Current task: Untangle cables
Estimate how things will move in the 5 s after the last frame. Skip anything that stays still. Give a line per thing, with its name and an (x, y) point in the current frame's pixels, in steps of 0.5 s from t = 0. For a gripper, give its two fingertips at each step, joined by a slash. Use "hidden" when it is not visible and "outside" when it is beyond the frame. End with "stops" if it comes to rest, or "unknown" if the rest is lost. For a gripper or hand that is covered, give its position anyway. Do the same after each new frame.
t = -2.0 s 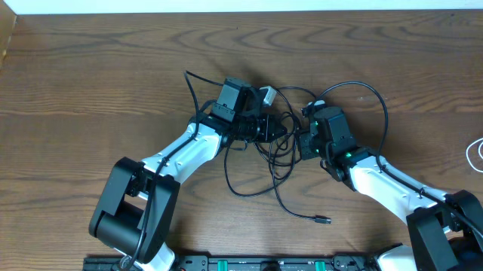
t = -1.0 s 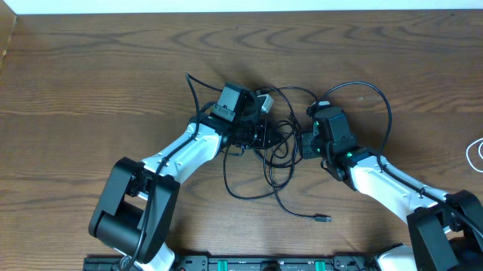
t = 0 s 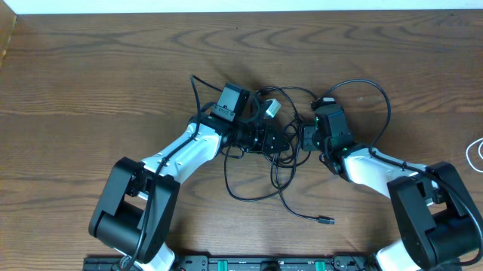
robot's left gripper: (288, 148)/(289, 148) (295, 142)/(296, 143) (296, 141)/(296, 141) (291, 135)/(292, 135) (294, 139)/(295, 139) (298, 136)/(299, 136) (298, 136)/(299, 136) (297, 134)/(298, 133) (279, 118)/(281, 118) (275, 122)/(276, 122) (269, 132)/(270, 131)
robot's right gripper: (299, 128)/(318, 128) (291, 137)/(306, 135) (306, 142)/(318, 142) (302, 147)/(315, 147) (295, 135)/(307, 133) (291, 137)/(302, 138) (292, 136)/(302, 140) (296, 139)/(296, 139) (301, 142)/(301, 142) (284, 148)/(284, 148) (297, 128)/(297, 128)

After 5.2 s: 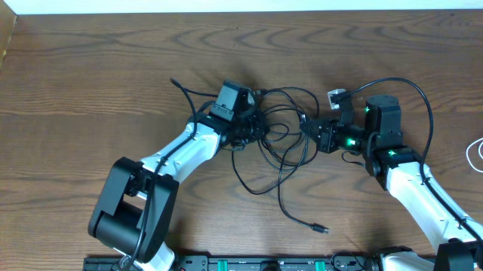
long black cable: (281, 149) (272, 144) (268, 142) (267, 138) (266, 134) (266, 133) (265, 132) (266, 132) (272, 132) (279, 133) (280, 133)
short black cable: (285, 135) (274, 132) (269, 129) (269, 125) (268, 121) (268, 121) (267, 120) (267, 118) (272, 120) (279, 122) (279, 123)
robot's left gripper: (266, 129)/(268, 129) (249, 119)/(250, 118) (244, 117)/(245, 116) (253, 110)/(254, 109) (269, 96)/(271, 94) (268, 101)/(274, 96) (268, 103)/(274, 97) (270, 107)/(274, 96) (271, 106)/(272, 104) (255, 118)/(265, 111) (229, 123)/(245, 116)
robot's right gripper: (302, 126)/(302, 126) (309, 129)/(310, 129) (304, 125)/(311, 124) (287, 142)/(297, 143) (285, 137)/(300, 140) (280, 122)/(297, 129) (266, 129)/(292, 123) (271, 119)/(284, 114) (308, 103)/(311, 103) (297, 116)/(307, 117) (297, 106)/(312, 105)

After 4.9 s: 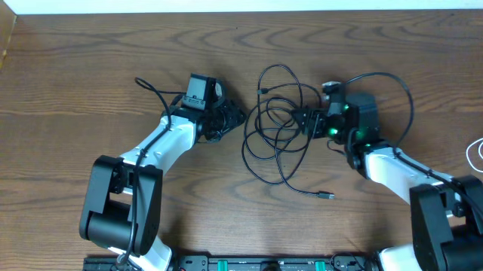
long black cable: (280, 133) (280, 133) (279, 132) (277, 131) (276, 130) (278, 130) (279, 107) (278, 109) (281, 115) stops
short black cable: (279, 123) (279, 123) (278, 122) (276, 120) (275, 118) (279, 120) (303, 120) (311, 122) (304, 126) stops
robot's left gripper: (231, 124)/(246, 116) (239, 119)/(256, 116) (243, 123)/(248, 122) (246, 119)/(248, 119) (251, 94)/(253, 94) (273, 88)/(274, 88) (198, 57)/(199, 57) (175, 75)/(176, 75) (213, 90)/(213, 89) (222, 92)/(223, 92) (221, 92)/(223, 92)
robot's right gripper: (293, 111)/(306, 111) (306, 96)/(321, 94) (306, 100)/(321, 99) (302, 118)/(316, 119) (283, 125)/(303, 123) (276, 120)/(299, 117) (311, 116)/(334, 120) (312, 101)/(329, 99) (318, 102)/(320, 101) (308, 123)/(320, 124) (292, 124)/(292, 124)

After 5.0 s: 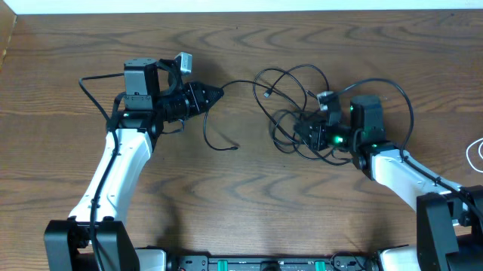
long black cable: (285, 115) (281, 115) (279, 114) (279, 114) (279, 114) (279, 114) (279, 114) (278, 106) (280, 103) (281, 98) (280, 92)
short black cable: (302, 126) (295, 123) (291, 122) (291, 122) (289, 123) (288, 122) (288, 122) (289, 121) (290, 120) (303, 116) (320, 112)
robot's left gripper: (221, 92)/(223, 92) (217, 96)/(233, 90) (233, 107)/(252, 92) (248, 110)/(257, 81) (257, 104)/(262, 85) (257, 97)/(259, 90) (261, 97)/(262, 94) (260, 77)/(260, 76) (260, 63)/(260, 63) (261, 68)/(261, 68) (195, 49)/(195, 49)
robot's right gripper: (294, 127)/(294, 127) (273, 113)/(273, 113) (273, 112)/(273, 112) (268, 115)/(268, 115) (262, 121)/(262, 121) (259, 122)/(259, 122) (259, 123)/(259, 123) (258, 128)/(265, 121) (270, 122)/(292, 120) (297, 121)/(321, 125) (357, 125)/(385, 139)

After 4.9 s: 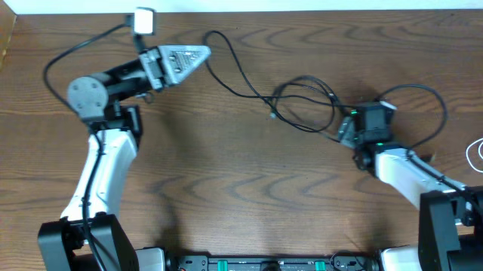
long black cable: (281, 92) (276, 104) (269, 121) (263, 124) (275, 122) stops
short black cable: (317, 110) (332, 118) (332, 123) (331, 133) (333, 138) (330, 139) (326, 139) (324, 139) (321, 134) (318, 126) (314, 118)
robot's left gripper: (204, 50)/(204, 50) (182, 58)/(182, 58) (147, 99)/(148, 98) (123, 116)/(124, 115) (157, 110)/(158, 110) (188, 104)/(189, 103) (185, 104)/(186, 104) (184, 105)/(185, 105) (184, 107)/(185, 106) stops
robot's right gripper: (350, 125)/(378, 138) (360, 123)/(390, 138) (358, 123)/(389, 137) (389, 118)/(419, 137) (356, 101)/(378, 109) (321, 115)/(338, 113) (293, 127)/(317, 122) (300, 131)/(328, 129) (279, 143)/(307, 134) (275, 143)/(290, 136) (271, 117)/(271, 117)

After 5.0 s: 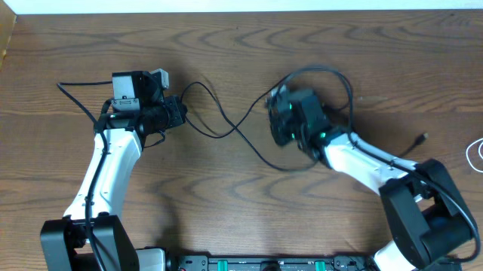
long black cable: (274, 120) (265, 102) (262, 96) (264, 98) (262, 96) (262, 96) (262, 96) (262, 96) (263, 96) (266, 95) (285, 100)
short black cable: (314, 118) (326, 86) (322, 86) (315, 96) (312, 92) (312, 108) (313, 122) (314, 124) (314, 126) (313, 112) (381, 109)
robot's left gripper: (185, 109)/(186, 108) (184, 110)/(185, 110) (168, 117)/(169, 117) stops
robot's right gripper: (271, 117)/(271, 117) (313, 37)/(313, 37) (376, 79)/(376, 79) (389, 123)/(392, 124) (348, 97)/(385, 108) (335, 113)/(373, 115) (339, 114)/(378, 117) (320, 89)/(353, 86) (325, 102)/(330, 101) (354, 77)/(354, 77) (438, 80)/(438, 80)

